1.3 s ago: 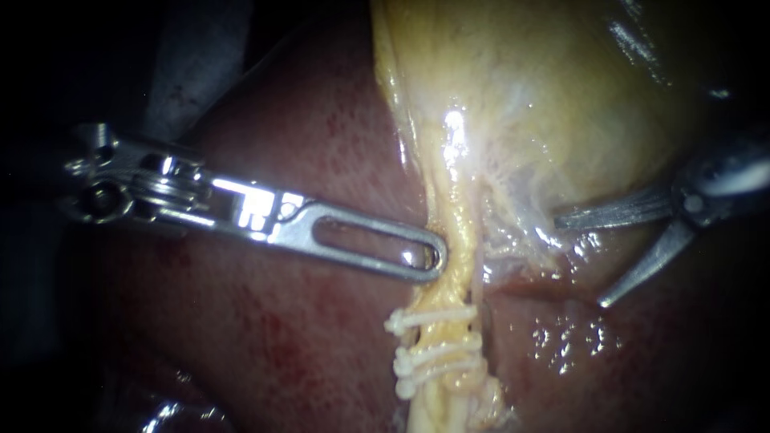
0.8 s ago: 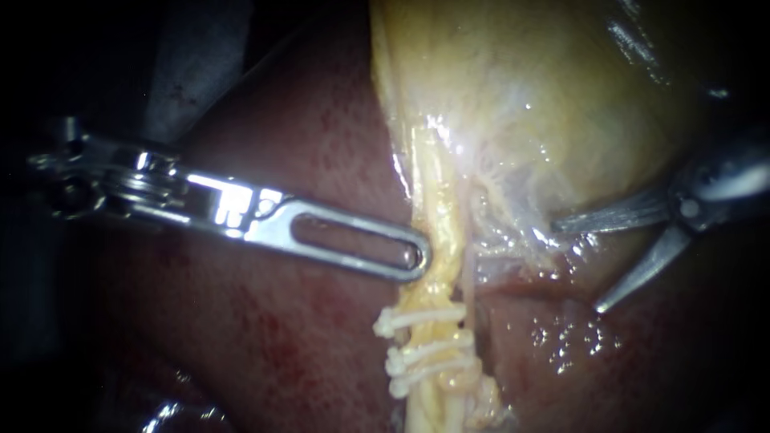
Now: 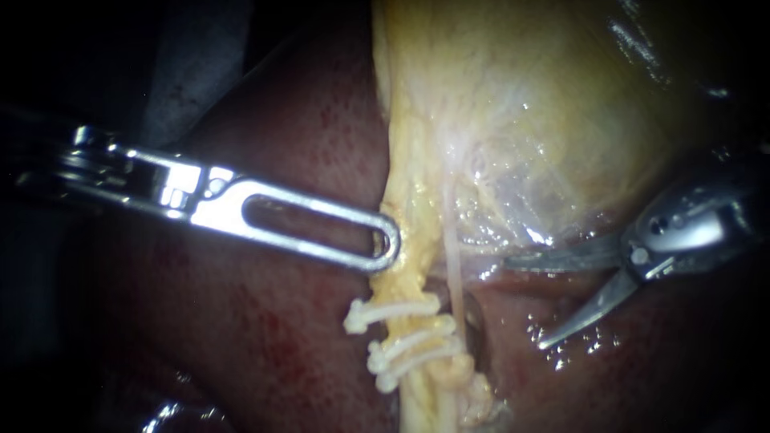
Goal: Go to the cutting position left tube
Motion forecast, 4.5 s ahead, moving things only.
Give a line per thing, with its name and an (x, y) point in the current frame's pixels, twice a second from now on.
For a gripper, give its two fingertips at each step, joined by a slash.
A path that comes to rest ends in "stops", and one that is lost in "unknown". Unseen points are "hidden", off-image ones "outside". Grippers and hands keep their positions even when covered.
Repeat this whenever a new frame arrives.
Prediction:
right gripper: (503, 262)/(540, 346) (477, 273)/(511, 355) (451, 285)/(481, 363) (429, 294)/(453, 369) (422, 298)/(432, 369) (415, 302)/(411, 368) (408, 306)/(393, 366) (405, 306)/(384, 358) (402, 307)/(374, 350) (399, 308)/(367, 343)

